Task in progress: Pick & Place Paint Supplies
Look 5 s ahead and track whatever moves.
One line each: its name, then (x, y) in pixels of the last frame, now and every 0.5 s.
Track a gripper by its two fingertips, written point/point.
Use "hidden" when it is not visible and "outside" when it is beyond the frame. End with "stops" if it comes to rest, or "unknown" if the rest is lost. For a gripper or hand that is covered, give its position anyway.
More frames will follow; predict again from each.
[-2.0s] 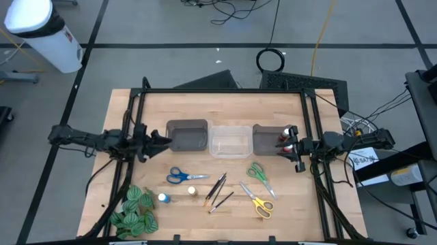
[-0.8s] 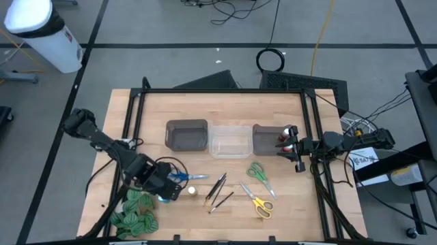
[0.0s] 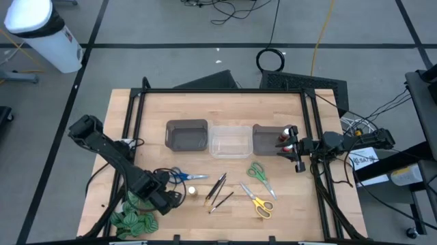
blue paint bottle with white cap: hidden hidden hidden hidden (190, 168) (207, 152) (224, 149) (235, 157) stops
robot's left gripper: (157, 196)/(169, 200) (157, 196)/(166, 198) (162, 193)/(167, 195) (160, 180)/(165, 182) (178, 159)/(183, 162) (204, 146)/(208, 151) (223, 144)/(226, 149) (232, 152)/(233, 159) (232, 153)/(233, 159) (233, 157)/(234, 165) (240, 156)/(241, 166)
robot's right gripper: (277, 153)/(276, 147) (277, 153)/(276, 147) (277, 153)/(276, 147) (277, 153)/(276, 147) (277, 153)/(276, 147) (277, 153)/(276, 147) (281, 146)/(280, 140) (268, 147)/(267, 140) (237, 168)/(238, 152) (234, 164)/(234, 154) (234, 160)/(235, 154)

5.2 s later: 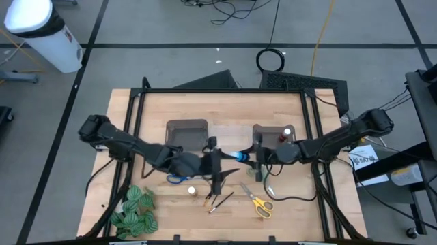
blue paint bottle with white cap: (239, 156) (248, 153) (251, 154) (251, 155) (247, 156) (242, 158) (241, 157) (237, 152) (234, 154) (232, 156) (234, 151)
robot's left gripper: (239, 157)/(240, 167) (228, 154)/(226, 164) (235, 153)/(234, 163) (238, 147)/(237, 164) (240, 146)/(239, 165) (250, 149)/(249, 167) (251, 153)/(250, 163) (244, 149)/(244, 157) (244, 149)/(245, 158) (245, 147)/(246, 158) (238, 153)/(237, 164)
robot's right gripper: (236, 159)/(236, 154) (245, 155)/(245, 149) (246, 159)/(245, 152) (246, 159)/(245, 153) (241, 158)/(241, 152) (236, 160)/(236, 154) (236, 161)/(236, 154) (239, 157)/(239, 150) (241, 159)/(241, 152) (237, 159)/(237, 152) (235, 152)/(236, 146)

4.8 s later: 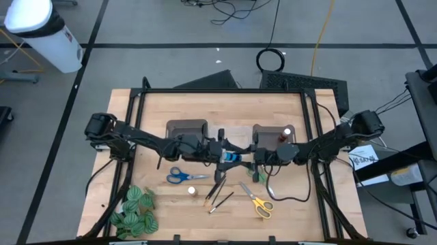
blue paint bottle with white cap: (231, 157) (243, 142) (249, 146) (246, 151) (242, 154) (238, 158) (237, 159) (236, 155) (235, 152) (234, 156) (234, 159)
robot's left gripper: (245, 151)/(245, 163) (228, 150)/(227, 158) (232, 140)/(232, 149) (249, 145)/(249, 164) (251, 145)/(251, 163) (251, 150)/(251, 161) (251, 149)/(250, 166) (250, 152)/(250, 160) (245, 149)/(246, 156) (244, 149)/(245, 155) (242, 157)/(243, 162)
robot's right gripper: (232, 159)/(232, 153) (246, 145)/(247, 139) (253, 152)/(252, 145) (252, 155)/(251, 148) (240, 162)/(240, 155) (240, 161)/(240, 154) (239, 162)/(239, 155) (239, 161)/(239, 154) (239, 157)/(239, 149) (250, 156)/(250, 147) (240, 159)/(241, 146)

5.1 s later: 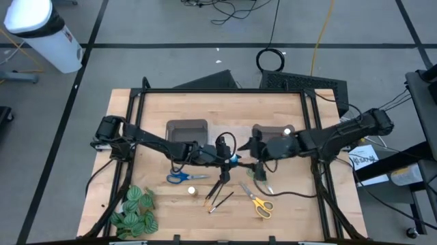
blue paint bottle with white cap: (234, 160) (232, 158) (232, 158) (244, 148) (257, 137) (264, 132) stops
robot's left gripper: (241, 158)/(242, 163) (240, 161)/(241, 166) (239, 160)/(240, 165) (236, 152)/(237, 162) (235, 152)/(236, 163) (235, 152)/(236, 162) (235, 153)/(236, 161) (235, 152)/(236, 161) (217, 154)/(219, 163) (186, 172)/(188, 179) (174, 185)/(177, 191)
robot's right gripper: (237, 164)/(237, 150) (229, 164)/(228, 152) (229, 162)/(228, 157) (241, 159)/(240, 154) (259, 137)/(261, 133) (261, 129)/(264, 125) (263, 133)/(265, 130) (261, 135)/(266, 127) (264, 130)/(268, 122) (266, 139)/(267, 128) (268, 151)/(267, 139)

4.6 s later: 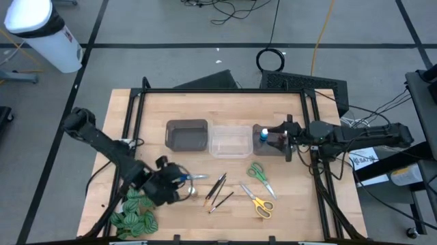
brown paint bottle with white cap: (193, 192) (193, 192) (193, 192) (193, 192) (194, 190) (203, 184) (224, 169) (234, 170) (235, 171) (239, 167) (244, 161)
robot's left gripper: (182, 175)/(184, 182) (175, 183)/(178, 191) (190, 185)/(192, 201) (193, 184)/(196, 198) (196, 184)/(198, 195) (207, 183)/(208, 189) (232, 166)/(232, 172) (239, 172)/(239, 178) (239, 172)/(239, 179) (239, 172)/(239, 178) (235, 164)/(235, 175)
robot's right gripper: (266, 142)/(267, 131) (268, 152)/(267, 140) (266, 154)/(265, 142) (266, 154)/(264, 142) (266, 154)/(264, 142) (265, 154)/(264, 142) (255, 162)/(253, 150) (235, 172)/(234, 159) (232, 175)/(232, 164) (233, 172)/(232, 166) (248, 160)/(248, 154)

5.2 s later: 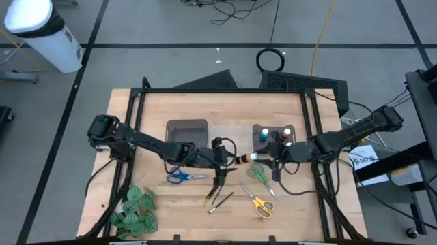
brown paint bottle with white cap: (246, 159) (258, 141) (267, 139) (269, 144) stops
robot's left gripper: (235, 160)/(236, 172) (233, 158)/(235, 170) (233, 156)/(235, 169) (233, 156)/(235, 168) (233, 156)/(235, 169) (233, 156)/(235, 168) (233, 156)/(235, 168) (233, 156)/(235, 169) (233, 156)/(235, 169) (222, 149)/(223, 162) (217, 153)/(218, 166)
robot's right gripper: (254, 154)/(254, 149) (265, 140)/(267, 135) (271, 138)/(273, 134) (271, 143)/(273, 139) (269, 145)/(271, 141) (269, 147)/(270, 142) (268, 147)/(271, 139) (270, 147)/(272, 140) (254, 183)/(253, 177) (259, 183)/(259, 183) (261, 172)/(261, 172)

